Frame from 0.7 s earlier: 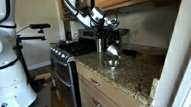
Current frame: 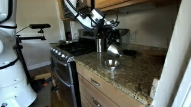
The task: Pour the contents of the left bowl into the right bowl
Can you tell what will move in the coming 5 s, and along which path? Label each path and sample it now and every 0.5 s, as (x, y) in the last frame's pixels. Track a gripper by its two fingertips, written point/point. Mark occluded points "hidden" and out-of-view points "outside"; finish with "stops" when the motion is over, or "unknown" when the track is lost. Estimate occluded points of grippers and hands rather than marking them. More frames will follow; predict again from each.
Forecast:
steel bowl: (114, 51) (113, 51) (113, 50) (111, 50) (110, 50) (109, 49) (109, 48) (107, 46) (103, 45) (101, 45) (98, 46)
gripper: (119, 45)/(119, 46) (119, 46)/(118, 47) (117, 45)/(117, 45) (116, 43)/(115, 44) (114, 44)/(114, 45) (114, 44)/(113, 45) (113, 44)/(113, 45) (111, 41)/(111, 42) (107, 40)/(107, 41) (105, 43)/(104, 43) (102, 44)/(102, 45)

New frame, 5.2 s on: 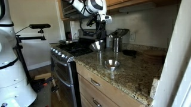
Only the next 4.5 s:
steel bowl: (97, 46) (95, 48) (94, 50) (93, 53) (93, 54) (94, 55) (94, 56) (95, 58) stops
gripper: (101, 45)/(101, 45) (98, 48)/(98, 48) (98, 50)/(97, 50) (98, 54)/(97, 53) (97, 55)/(96, 55) (97, 56)/(96, 56) (97, 58)/(97, 58) (99, 59)/(97, 58) (101, 59)/(96, 56) (102, 58)/(97, 55)

